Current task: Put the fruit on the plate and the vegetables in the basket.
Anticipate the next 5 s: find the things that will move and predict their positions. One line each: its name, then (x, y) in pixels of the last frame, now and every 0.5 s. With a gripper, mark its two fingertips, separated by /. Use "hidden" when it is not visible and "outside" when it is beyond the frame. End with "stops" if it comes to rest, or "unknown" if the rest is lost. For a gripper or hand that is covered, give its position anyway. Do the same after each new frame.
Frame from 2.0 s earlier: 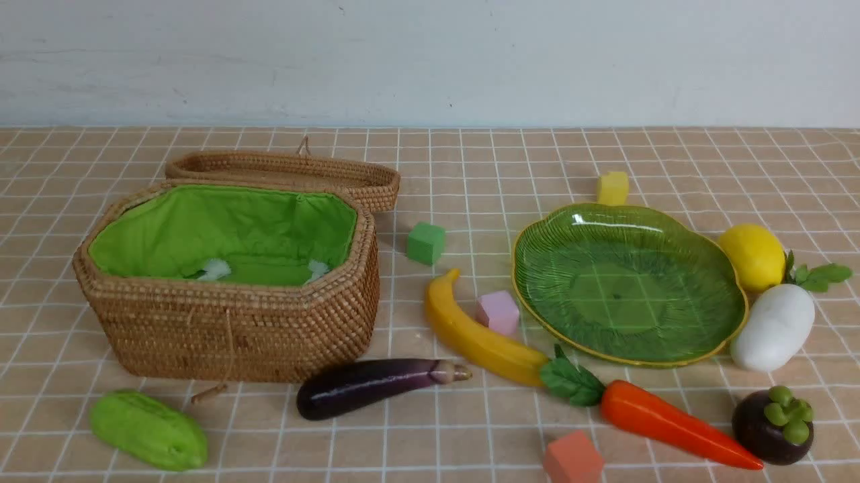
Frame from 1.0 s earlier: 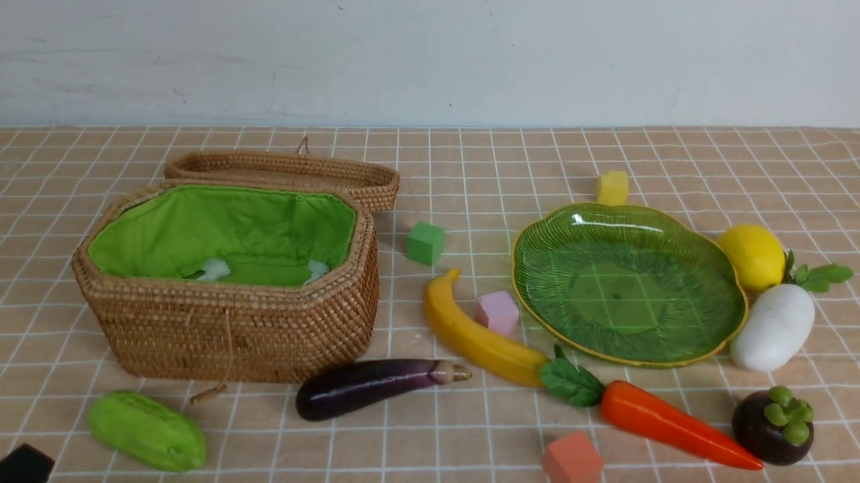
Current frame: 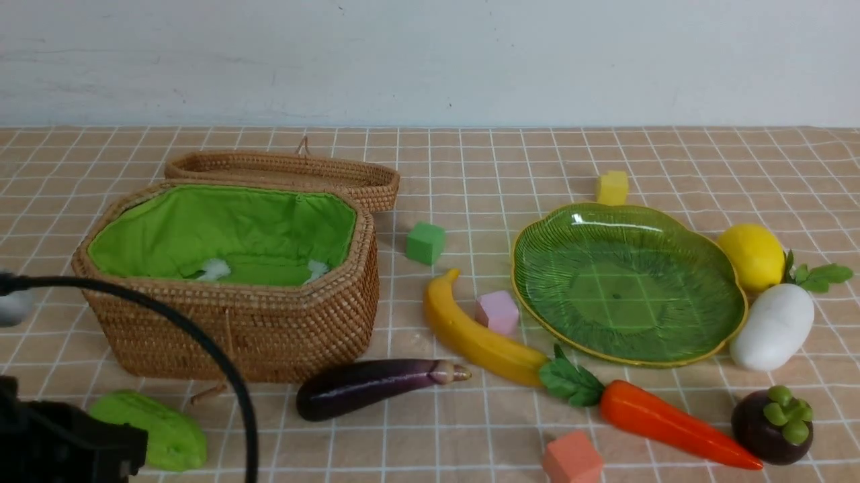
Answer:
green gourd: (148, 431) (148, 431) (140, 443) (141, 446) (202, 374) (263, 303) (275, 288) hidden hidden (275, 288) (275, 288)
purple eggplant: (372, 385) (372, 385) (372, 385) (372, 385) (372, 385) (372, 385) (372, 385) (372, 385) (364, 389) (288, 257) (250, 248)
robot's left gripper: (132, 453)/(132, 453) (174, 474)/outside (160, 411)/outside (147, 447)/outside (206, 170)/(227, 224) (217, 143)/(262, 210) (388, 346)/(400, 360) (423, 344)/(435, 395) (411, 369)/(416, 397) (389, 238)/(396, 274) (244, 123)/(268, 189)

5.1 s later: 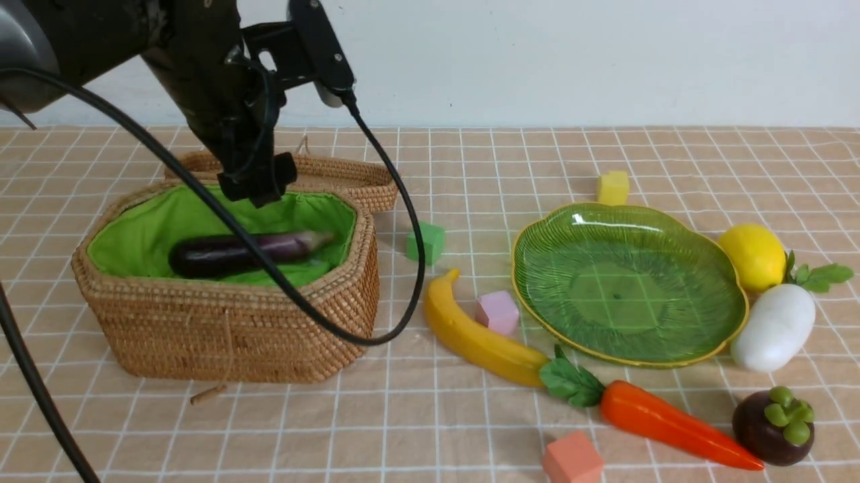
purple eggplant: (245, 252) (246, 274) hidden hidden hidden (246, 274) stops
yellow banana: (481, 341) (481, 341) (475, 342) (474, 338) (546, 306) (617, 273) (627, 281) (622, 298) stops
orange carrot with leaves: (649, 413) (649, 413) (649, 413) (649, 413) (649, 413) (649, 413) (649, 413) (649, 413) (649, 413) (602, 369) (385, 206)
robot's left gripper: (244, 122)/(270, 190) (467, 272)/(468, 310) (475, 319)/(463, 371) (460, 335)/(453, 366) (501, 240)/(505, 277) (628, 240)/(644, 273) (617, 233)/(658, 275) (388, 85)/(388, 85) (129, 453)/(129, 453) outside outside
robot's right gripper: outside outside outside outside outside outside outside (748, 413)/(773, 399) (656, 439)/(683, 401) (653, 455)/(665, 427) (333, 198)/(353, 162)

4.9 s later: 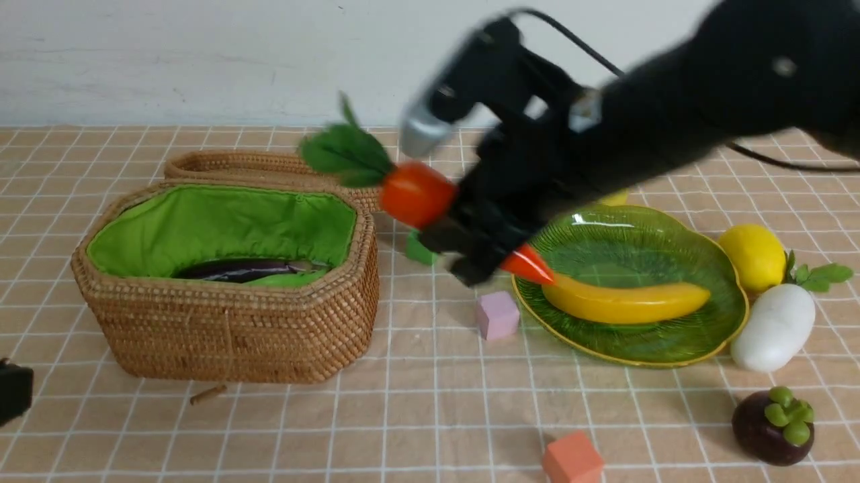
orange carrot with leaves: (425, 199) (224, 236) (245, 258) stops
dark purple mangosteen: (773, 427) hidden (773, 427) (773, 427) (775, 429) (716, 323) (636, 261) (619, 253) (648, 250) (656, 247) (656, 247)
white radish with leaves: (781, 318) hidden (781, 318) (781, 318) (781, 318) (781, 318) (781, 318) (781, 318) (781, 318) (821, 345) (488, 158)
robot's left gripper: (15, 387)/(15, 387) outside (72, 387)/(72, 387) (141, 480)/(141, 480) outside (145, 459)/(146, 460) (197, 335)/(198, 336) (208, 335)/(210, 338) (209, 338)/(213, 343) (211, 359)/(215, 364) (103, 341)/(110, 344)
robot's right gripper: (431, 248)/(448, 212) (207, 198)/(243, 145) (480, 26)/(494, 16) (809, 375)/outside (724, 402)/(797, 416) (703, 376)/(762, 388) (594, 230)/(642, 234) (749, 254)/(805, 267) (754, 291)/(810, 322) (779, 326)/(830, 345) (427, 116)/(471, 117)

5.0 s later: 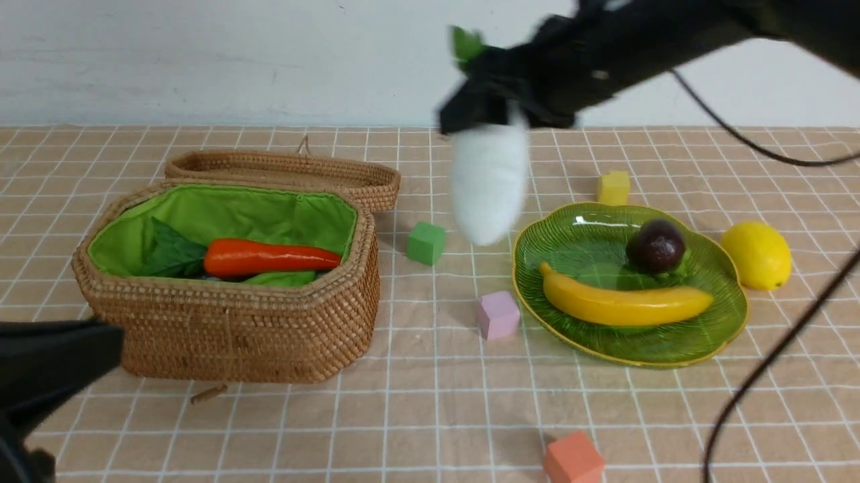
white radish with leaves: (488, 158) (264, 195) (278, 238) (297, 236) stops
yellow lemon: (755, 255) hidden (751, 256) (751, 256) (752, 256) (763, 254) (770, 253) (750, 225) (597, 244) (580, 250) (576, 250)
robot's left gripper: (103, 341)/(110, 344) (37, 309)/(46, 311) (85, 270)/(93, 272) (129, 288)/(136, 291) (140, 336)/(146, 339) (146, 343)/(153, 346) (146, 346)/(153, 349) (142, 343)/(149, 346) (122, 318)/(129, 321) (26, 307)/(26, 308) (4, 473)/(4, 473)
robot's right gripper: (427, 116)/(471, 117) (221, 185)/(276, 164) (476, 63)/(502, 48) (820, 175)/(836, 175) (732, 233)/(791, 249) (731, 236)/(787, 247) (726, 256)/(776, 265) (688, 179)/(739, 188) (563, 223)/(616, 220) (671, 180)/(687, 178) outside

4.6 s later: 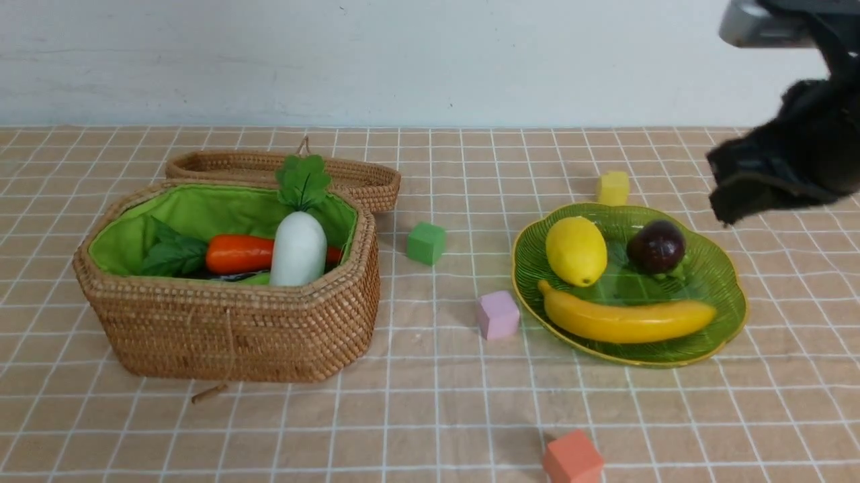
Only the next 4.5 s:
robot's left gripper: outside outside outside outside outside outside (23, 454)/(23, 454) outside stops
robot's right gripper: (718, 206)/(721, 206) outside outside outside outside stops

